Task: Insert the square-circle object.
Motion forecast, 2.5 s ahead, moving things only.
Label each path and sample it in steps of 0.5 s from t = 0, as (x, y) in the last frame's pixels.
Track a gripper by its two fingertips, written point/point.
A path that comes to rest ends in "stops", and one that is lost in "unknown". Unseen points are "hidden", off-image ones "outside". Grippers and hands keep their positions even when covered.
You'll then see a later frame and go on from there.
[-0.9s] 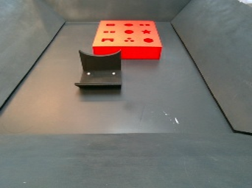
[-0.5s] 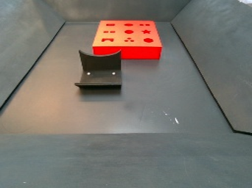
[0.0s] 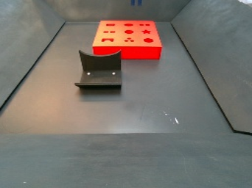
blue square-circle peg: (136, 2) (140, 6) (144, 10) (145, 12) (146, 15) (146, 18)
robot gripper: outside outside outside (140, 7)/(152, 7) (140, 12)/(152, 12) (140, 17)/(152, 16)

